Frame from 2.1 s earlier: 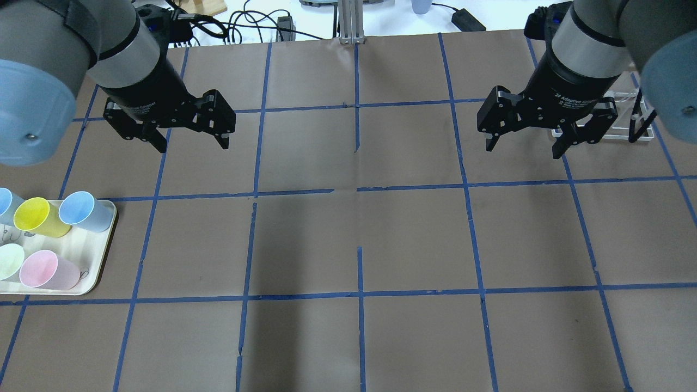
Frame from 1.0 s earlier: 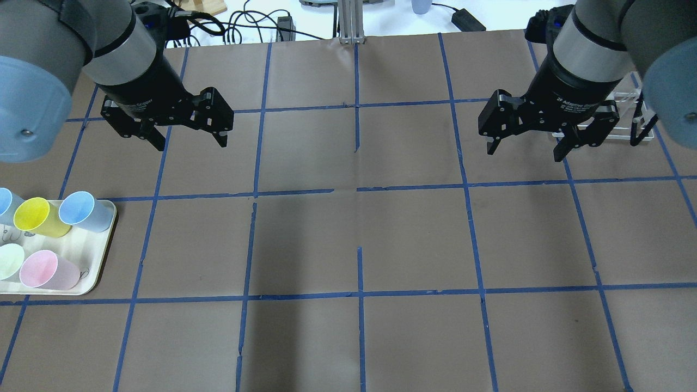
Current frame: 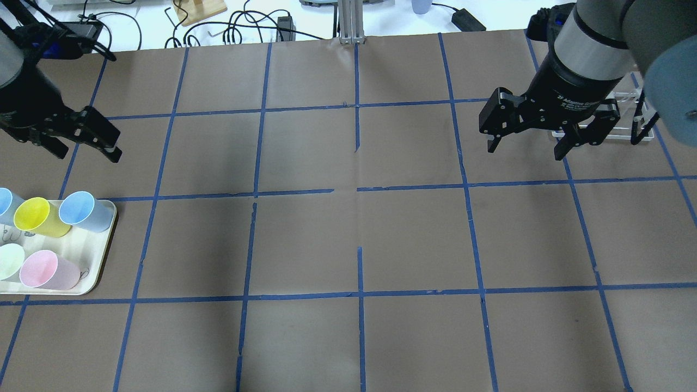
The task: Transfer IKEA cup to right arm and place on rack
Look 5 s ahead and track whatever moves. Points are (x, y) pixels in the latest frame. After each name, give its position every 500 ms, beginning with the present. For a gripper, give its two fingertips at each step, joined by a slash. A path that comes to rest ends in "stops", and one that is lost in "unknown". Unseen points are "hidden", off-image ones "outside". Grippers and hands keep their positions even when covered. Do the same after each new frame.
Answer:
yellow plastic cup: (41, 218) (41, 218) (41, 218) (41, 218) (41, 218) (41, 217) (39, 216) (38, 215) (31, 206) (36, 173) (92, 138)
robot's left gripper: (66, 155)/(115, 159) (33, 161)/(68, 177) (3, 176)/(28, 198) outside/(9, 209) (13, 188)/(18, 218) (27, 189)/(30, 216) (35, 195)/(38, 216) (36, 203)/(36, 205) (27, 196)/(27, 197) (29, 161)/(29, 162) (83, 133)/(84, 134)
robot's right gripper: (493, 148)/(554, 155) (490, 148)/(550, 155) (490, 148)/(550, 155) (490, 147)/(550, 155) (486, 145)/(545, 153) (457, 137)/(511, 149) (414, 122)/(461, 140) (389, 101)/(428, 132) (363, 49)/(387, 98) (355, 63)/(371, 110) (356, 50)/(363, 103)

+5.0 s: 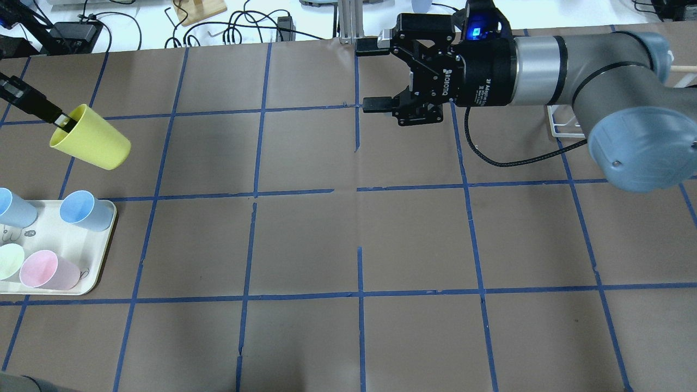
yellow plastic cup: (92, 138) (157, 108) (212, 85) (266, 64) (314, 45) (318, 45) (323, 45) (327, 46) (326, 45) (333, 39) (359, 27)
robot's left gripper: (83, 133)/(84, 134) (151, 116)/(151, 116) (212, 80)/(212, 79) (278, 58)/(277, 57) (308, 63)/(308, 61) (314, 65)/(314, 63) (315, 62)/(315, 61) (322, 65)/(322, 64) (323, 67)/(322, 62) (311, 80)/(304, 41) (264, 96)/(260, 51)
robot's right gripper: (356, 50)/(363, 103) (359, 53)/(363, 105) (360, 46)/(361, 101) (357, 39)/(356, 96) (360, 20)/(355, 82) (360, 7)/(354, 70) (345, 12)/(342, 75) (339, 16)/(336, 67) (338, 17)/(336, 65) (342, 15)/(340, 61) (368, 1)/(363, 48)

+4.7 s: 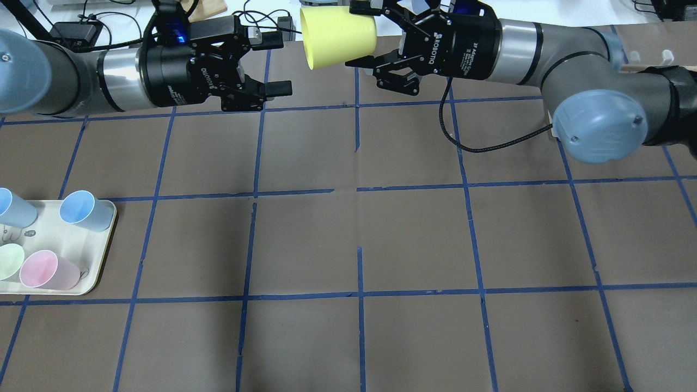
yellow plastic cup: (338, 36) (375, 27) (407, 59) (456, 90) (530, 98) (588, 91) (621, 86) (624, 85) (620, 88) (615, 92) (613, 99)
robot's left gripper: (293, 85)/(284, 41) (248, 97)/(249, 47) (244, 117)/(275, 78) (230, 136)/(282, 123) (186, 117)/(243, 112) (165, 108)/(221, 102) (166, 115)/(222, 110) stops
robot's right gripper: (350, 10)/(346, 57) outside/(382, 43) (409, 37)/(417, 73) (450, 71)/(472, 95) (520, 87)/(552, 98) (579, 83)/(615, 80) (610, 79)/(645, 73) (614, 78)/(648, 73) (609, 81)/(642, 75) (604, 85)/(637, 81) (602, 94)/(633, 89)

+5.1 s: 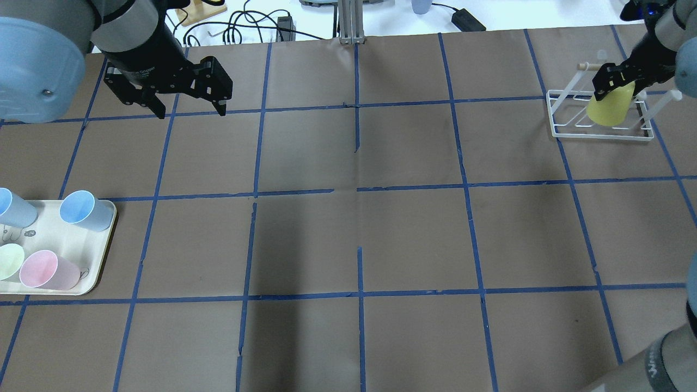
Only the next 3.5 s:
yellow plastic cup: (612, 101) (605, 106) (599, 110) stops
robot's right gripper: (601, 95)/(632, 91) (598, 98)/(631, 94) (598, 94)/(642, 88) (608, 99)/(658, 94) (556, 112)/(612, 110) (493, 136)/(552, 135) (488, 156)/(546, 155) (489, 159)/(548, 160)

